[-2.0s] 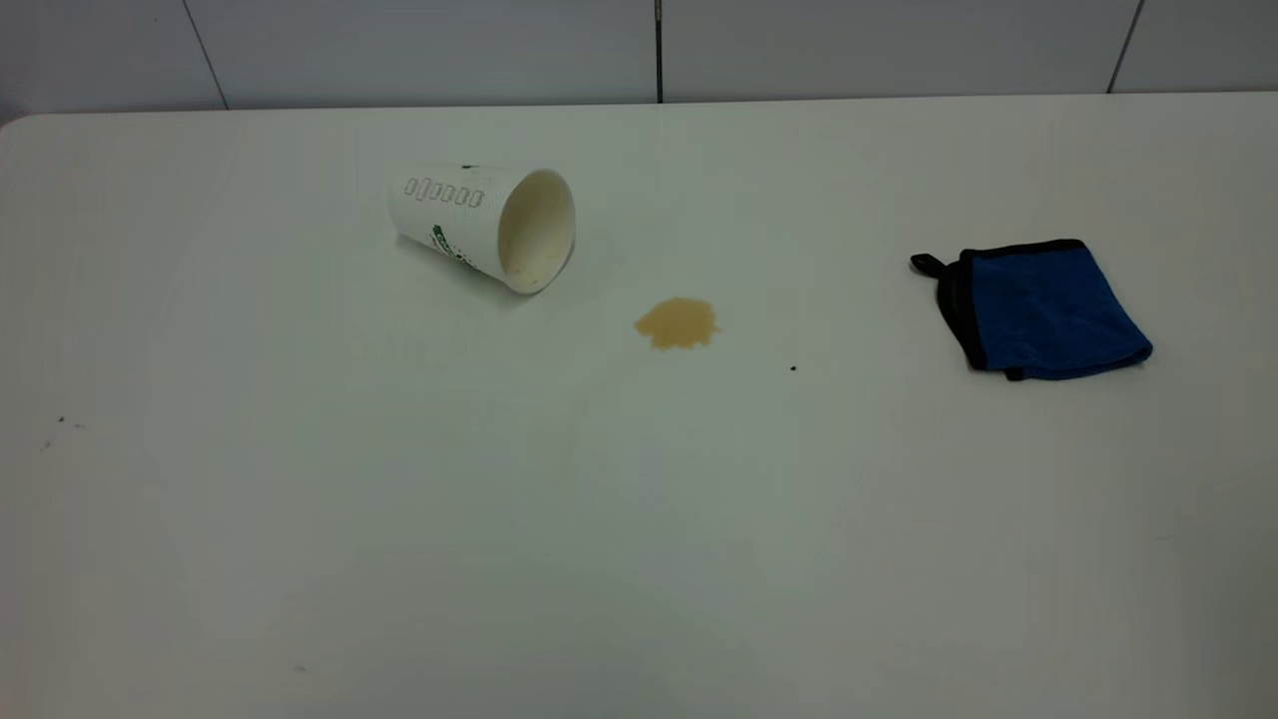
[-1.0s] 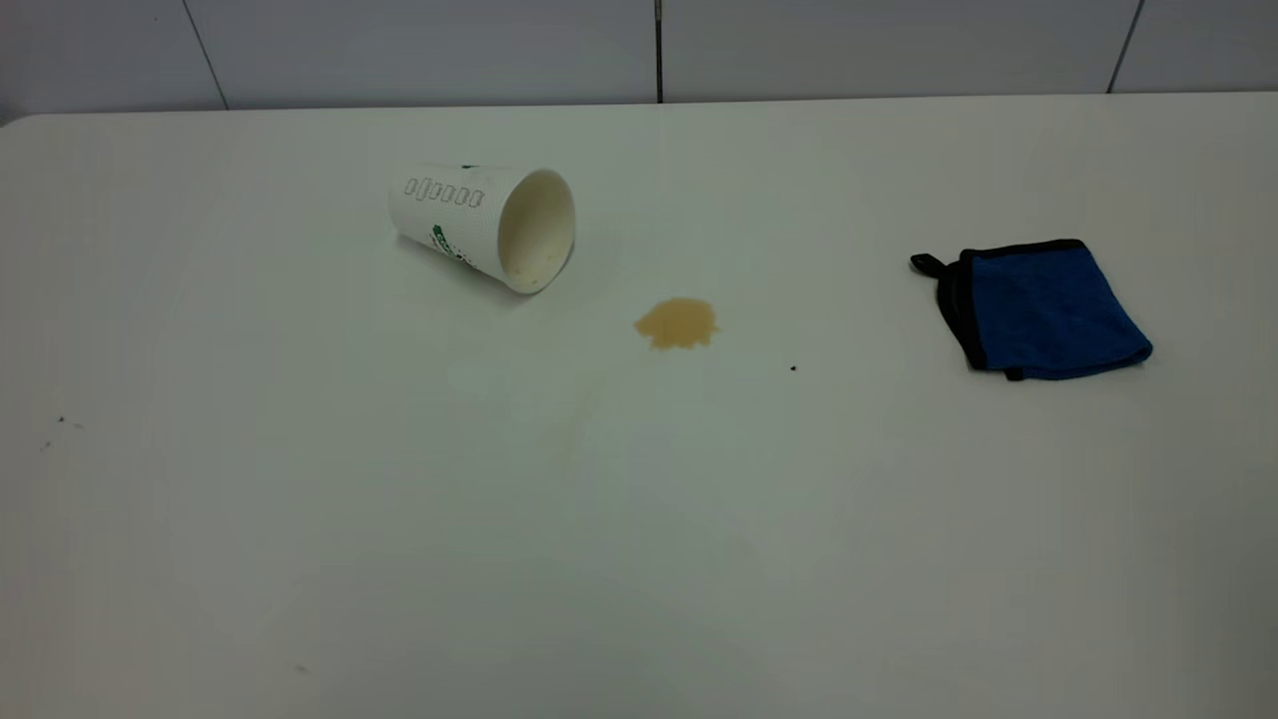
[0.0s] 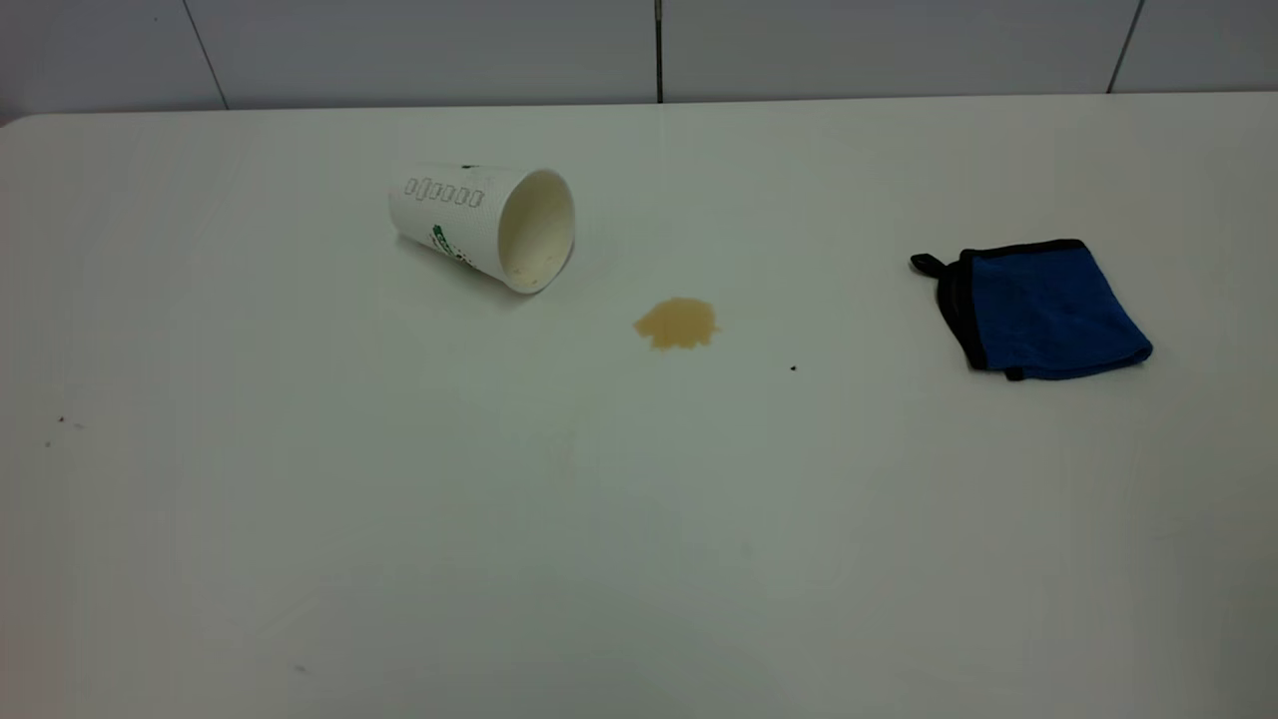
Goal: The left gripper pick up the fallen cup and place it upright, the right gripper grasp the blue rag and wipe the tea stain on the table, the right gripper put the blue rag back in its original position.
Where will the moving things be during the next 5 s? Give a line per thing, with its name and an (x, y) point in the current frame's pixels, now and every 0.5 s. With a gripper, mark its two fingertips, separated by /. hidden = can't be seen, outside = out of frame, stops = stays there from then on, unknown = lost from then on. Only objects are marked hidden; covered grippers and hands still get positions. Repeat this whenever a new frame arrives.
white paper cup: (485, 226) (485, 226) (485, 226) (485, 226) (485, 226) (485, 226) (485, 226) (480, 224) (465, 208) (497, 165) (507, 147)
robot's left gripper: outside outside outside (198, 88)/(288, 96) (498, 119)/(570, 145) (527, 111)/(589, 162) (499, 137)/(561, 187) (473, 143)/(532, 194) (457, 157)/(468, 166) (459, 95)/(459, 95) (426, 96)/(426, 96)

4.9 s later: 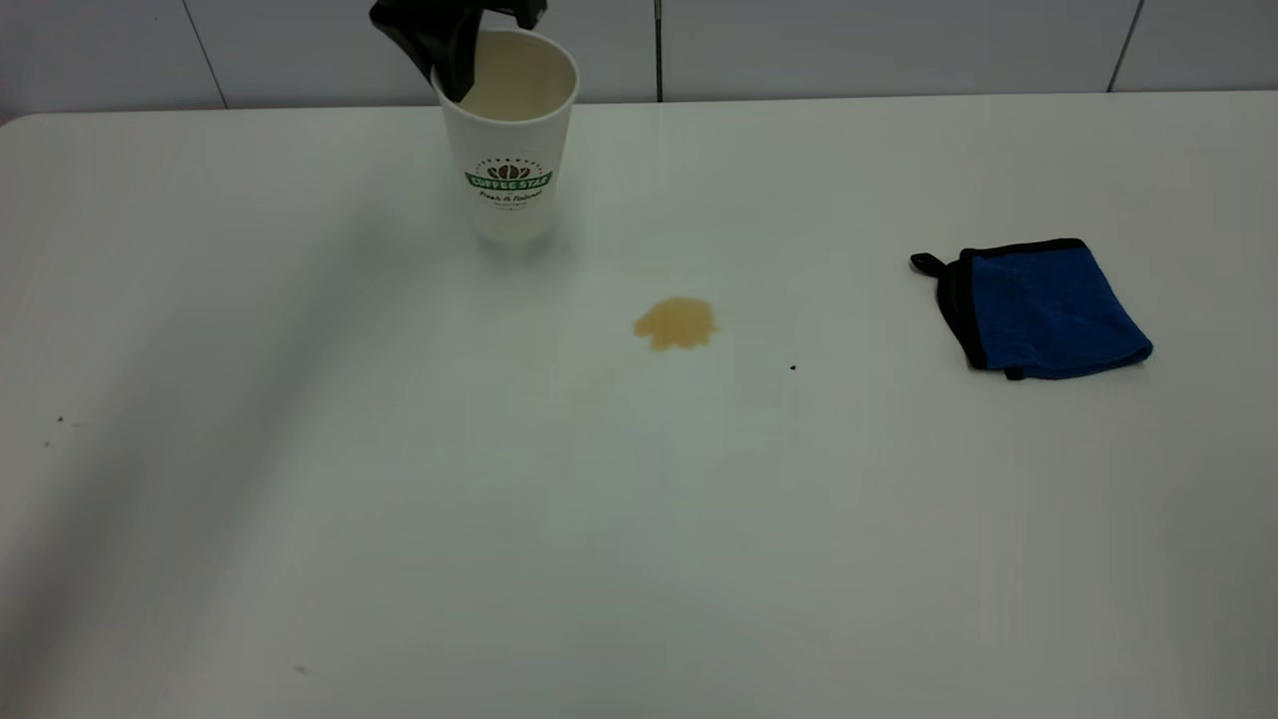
white paper cup: (509, 138) (499, 177) (505, 209) (513, 223) stops
robot's left gripper: (451, 86)/(451, 86) (400, 139)/(400, 139) (446, 179)/(447, 179) (455, 179)/(480, 180) (425, 34)/(485, 30) outside outside outside outside outside outside

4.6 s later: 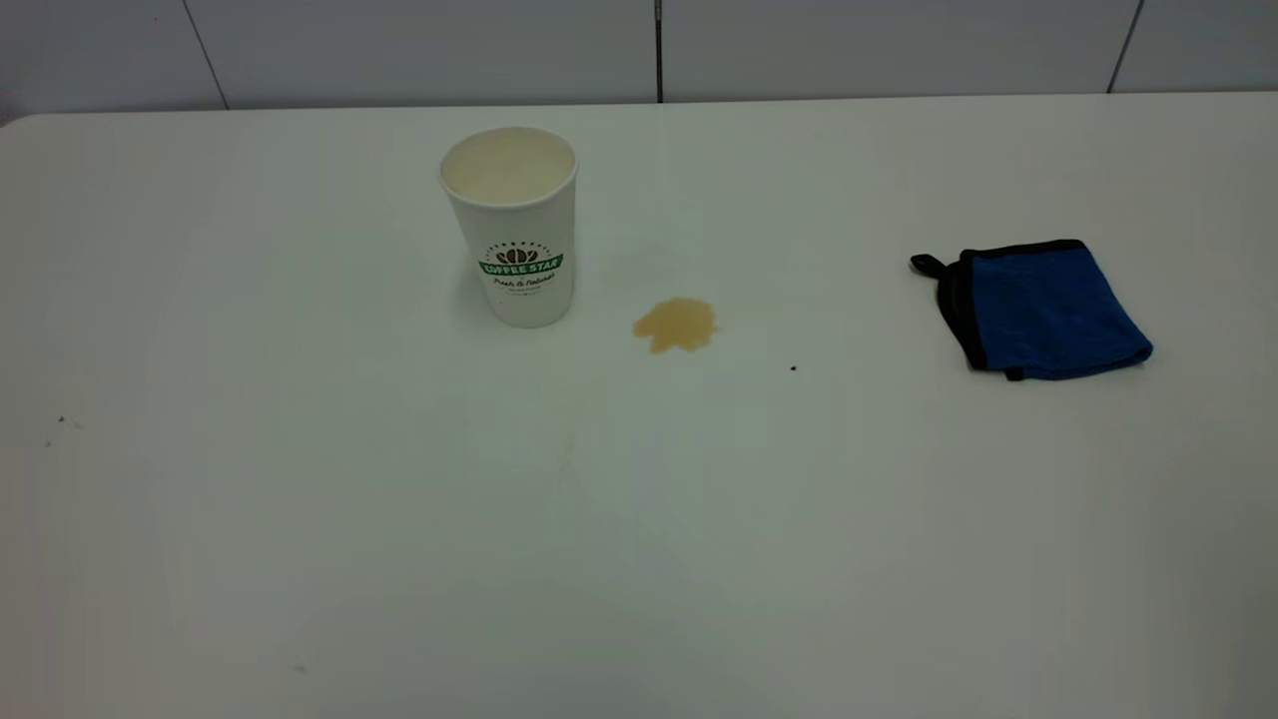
blue rag with black trim: (1040, 310) (1040, 310) (1040, 310) (1040, 310) (1040, 310) (1040, 310) (1040, 310) (1031, 308) (955, 295) (783, 311) (712, 372)
robot's right gripper: outside outside outside outside outside (1158, 254)/(1245, 229) (1077, 272)/(1145, 249) (1023, 307)/(1086, 289) (967, 287)/(972, 284) (743, 281)/(747, 278) (684, 357)/(688, 354)

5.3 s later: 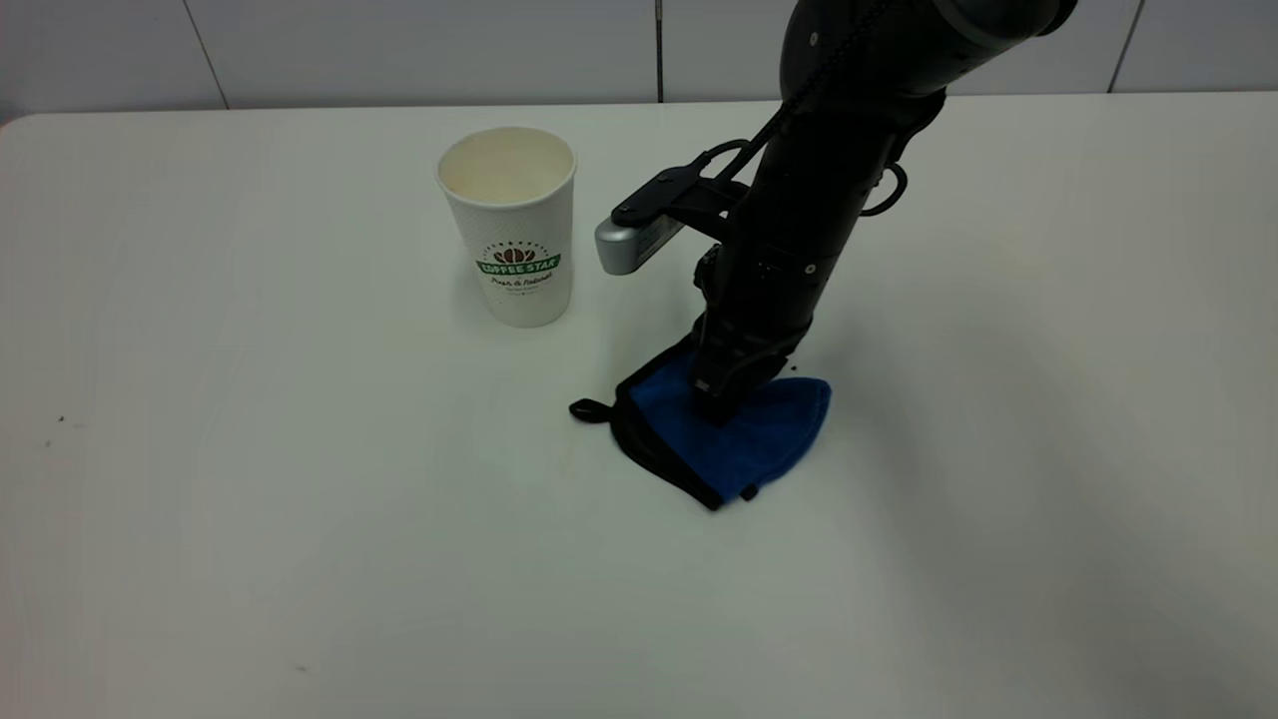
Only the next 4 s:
blue rag with black trim: (717, 419) (905, 359) (1048, 314) stops
robot's right gripper: (721, 415)/(724, 411) (957, 348)/(962, 346) (1047, 305)/(1064, 303) (1066, 89)/(1149, 88) outside outside outside outside outside

